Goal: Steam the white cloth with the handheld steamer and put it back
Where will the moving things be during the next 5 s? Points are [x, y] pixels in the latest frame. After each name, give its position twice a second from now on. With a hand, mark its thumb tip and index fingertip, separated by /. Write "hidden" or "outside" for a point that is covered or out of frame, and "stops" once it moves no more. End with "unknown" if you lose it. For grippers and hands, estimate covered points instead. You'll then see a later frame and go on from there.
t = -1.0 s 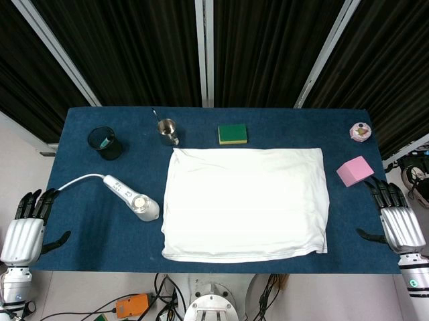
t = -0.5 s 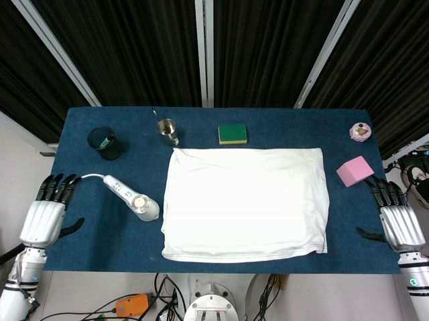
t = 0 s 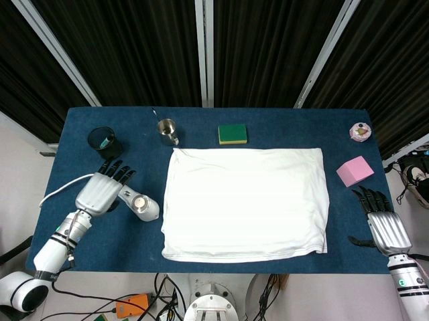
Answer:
white handheld steamer: [135, 200] [135, 199] [135, 199] [135, 199] [135, 200] [134, 202] [135, 201] [152, 200] [190, 201] [200, 201] [178, 187]
left robot hand: [118, 202]/[134, 172] [125, 204]/[141, 179] [126, 205]/[140, 181] [125, 203]/[135, 184] [125, 206]/[135, 189] [125, 209]/[133, 194] [127, 211]/[132, 199] [143, 209]/[148, 196] [186, 206]/[192, 195] [197, 205]/[204, 193] [174, 192]/[180, 181]
right robot hand: [349, 237]/[353, 190] [347, 237]/[350, 191] [347, 239]/[350, 192] [346, 239]/[349, 193] [346, 239]/[350, 193] [346, 239]/[351, 192] [341, 240]/[344, 194] [321, 250]/[313, 210] [317, 250]/[306, 221] [316, 249]/[305, 219] [314, 248]/[304, 217]

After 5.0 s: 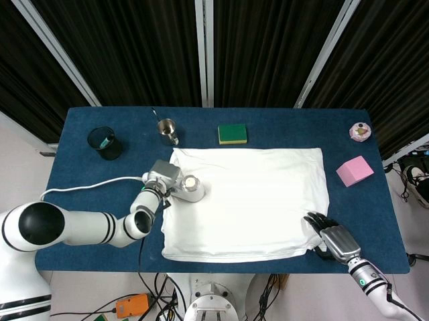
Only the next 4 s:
white handheld steamer: [178, 187] [182, 187] [200, 189] [188, 182] [160, 180] [139, 184] [132, 186] stops
left robot hand: [174, 192]/[180, 181] [174, 194]/[181, 182] [192, 197]/[200, 183] [183, 189]/[188, 175] [153, 190]/[158, 176] [132, 195]/[135, 179] [124, 200]/[127, 173] [102, 205]/[99, 161] [72, 205]/[58, 158]
right robot hand: [314, 248]/[304, 217] [313, 247]/[302, 216] [313, 247]/[303, 217] [313, 246]/[303, 216] [316, 244]/[305, 213] [320, 238]/[312, 206] [330, 230]/[324, 197] [347, 226]/[347, 187] [363, 226]/[371, 177]

